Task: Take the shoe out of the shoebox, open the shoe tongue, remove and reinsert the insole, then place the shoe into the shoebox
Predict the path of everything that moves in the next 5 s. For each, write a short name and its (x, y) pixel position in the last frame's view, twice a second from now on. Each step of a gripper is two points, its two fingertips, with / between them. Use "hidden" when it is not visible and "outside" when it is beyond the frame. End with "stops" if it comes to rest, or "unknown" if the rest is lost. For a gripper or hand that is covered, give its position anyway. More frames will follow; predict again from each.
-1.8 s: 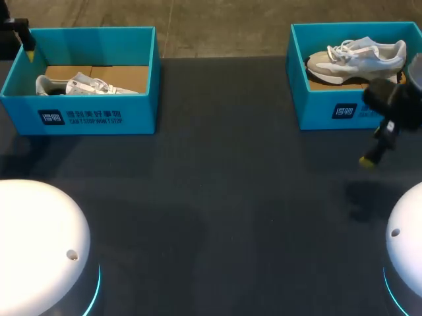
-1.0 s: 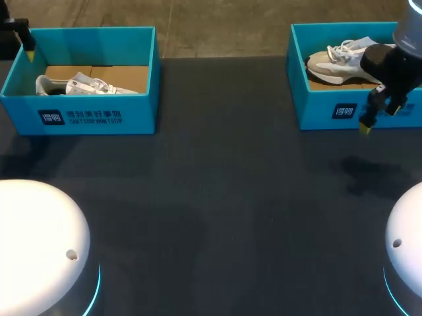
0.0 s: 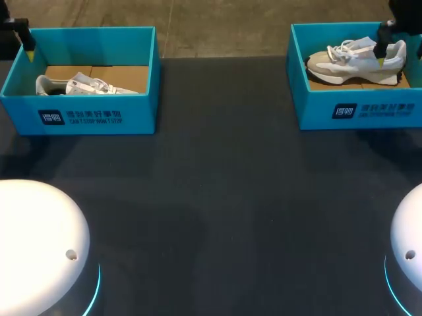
robot's right gripper: (381, 64)/(416, 57) (378, 61)/(413, 55) (378, 52)/(413, 44) (375, 49)/(409, 40) (379, 42)/(412, 33) (379, 42)/(410, 34) (388, 45)/(409, 40) (387, 49)/(411, 44) (388, 52)/(409, 47) (391, 55)/(409, 51) (391, 59)/(410, 56)

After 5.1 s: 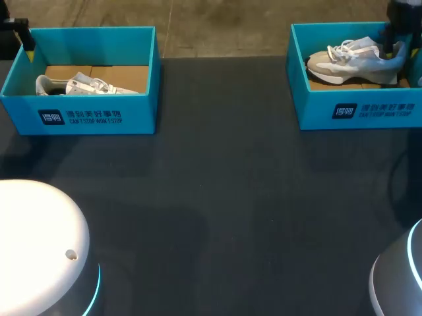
white and beige sneaker: (357, 63) (357, 63) (356, 63) (353, 63) (351, 62) (354, 50) (358, 30) (360, 17) (357, 17) (347, 34) (347, 37)
robot's right gripper: (392, 60)/(409, 57) (391, 63)/(407, 60) (387, 65)/(403, 61) (386, 66)/(402, 63) (393, 64)/(398, 64) (397, 53)/(401, 52) (409, 30)/(414, 29) (416, 14)/(421, 13) (416, 16)/(421, 15) (408, 38)/(414, 37) (409, 39)/(415, 39)

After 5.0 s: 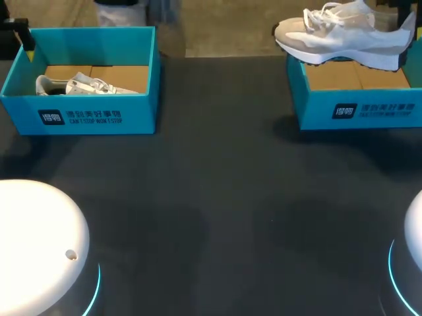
white and beige sneaker: (347, 37) (316, 83) (297, 110) (297, 113) (270, 143) (248, 171) (234, 187) (222, 200) (216, 207) (213, 211) (213, 212)
robot's right gripper: (409, 39)/(415, 39) (379, 86)/(384, 85) (361, 113)/(366, 112) (362, 115)/(367, 114) (334, 148)/(339, 148) (311, 177)/(316, 177) (287, 195)/(292, 195) (279, 205)/(284, 205) (276, 208)/(281, 207) (274, 214)/(279, 213) (259, 215)/(283, 213)

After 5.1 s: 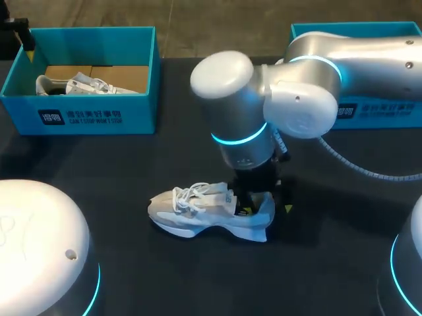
robot's right gripper: (255, 211)/(285, 209) (264, 184)/(303, 183) (291, 182)/(327, 170) (296, 176)/(330, 166) (315, 166)/(339, 153) (326, 179)/(336, 161) (325, 189)/(335, 166) (325, 198)/(337, 172) (317, 216)/(329, 188) (312, 226)/(317, 195) (309, 224)/(314, 193)

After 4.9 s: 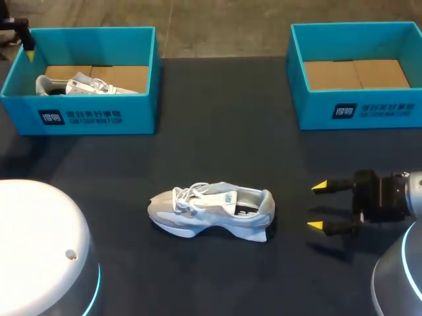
robot's right gripper: (310, 224)/(314, 194) (326, 227)/(330, 197) (324, 231)/(326, 202) (311, 242)/(315, 212) (293, 243)/(302, 213) (284, 238)/(293, 209) (273, 237)/(281, 207) (263, 234)/(271, 205) (255, 232)/(262, 203) (250, 231)/(256, 202) (245, 232)/(251, 202)

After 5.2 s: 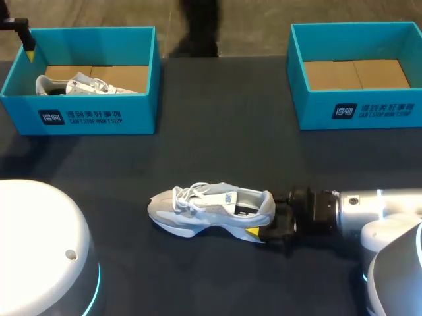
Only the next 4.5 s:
robot's left gripper: (29, 59)/outside (29, 59)/outside (29, 59)/outside (29, 59)/outside (29, 59)/outside (55, 60)/(18, 70) (57, 63)/(30, 76) (63, 66)/(49, 80) (80, 88)/(86, 101) (80, 91)/(94, 104)
robot's right gripper: (246, 230)/(250, 205) (243, 229)/(245, 203) (242, 226)/(242, 201) stops

